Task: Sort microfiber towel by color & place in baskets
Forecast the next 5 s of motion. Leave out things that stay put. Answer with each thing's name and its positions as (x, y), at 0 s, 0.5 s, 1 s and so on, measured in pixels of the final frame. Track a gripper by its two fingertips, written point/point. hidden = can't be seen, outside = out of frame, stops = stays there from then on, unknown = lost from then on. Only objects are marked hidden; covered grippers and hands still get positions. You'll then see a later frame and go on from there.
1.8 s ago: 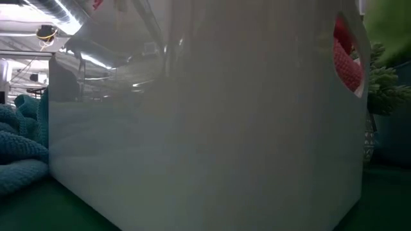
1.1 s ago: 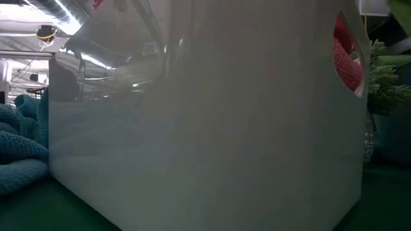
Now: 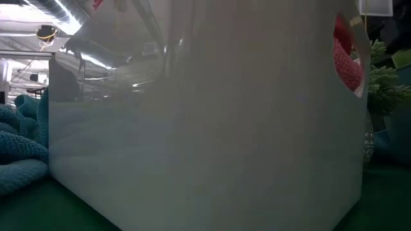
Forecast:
blue basket: (400, 112) (406, 106) stops
green microfiber towel: (403, 59) (408, 49) (403, 61) (401, 64) (401, 64) (401, 64) (401, 64) (401, 64) hidden hidden hidden

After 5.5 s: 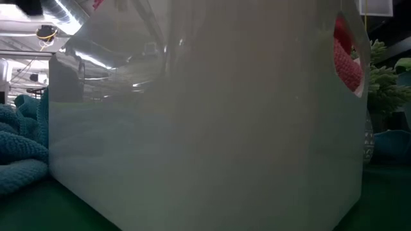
teal microfiber towel: (35, 117) (35, 117) (35, 117) (34, 118) (33, 112) (29, 91) hidden hidden hidden hidden hidden
left gripper: outside outside (57, 74)/(80, 67) (45, 104)/(66, 99) (42, 98)/(52, 95) (50, 53)/(59, 50) outside outside outside outside outside

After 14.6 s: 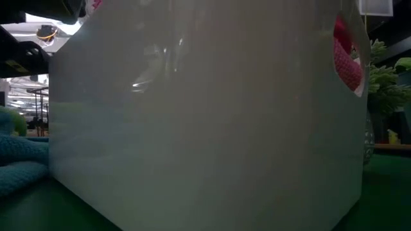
blue microfiber towel: (19, 157) (23, 127) (24, 64) hidden hidden hidden hidden hidden hidden hidden hidden

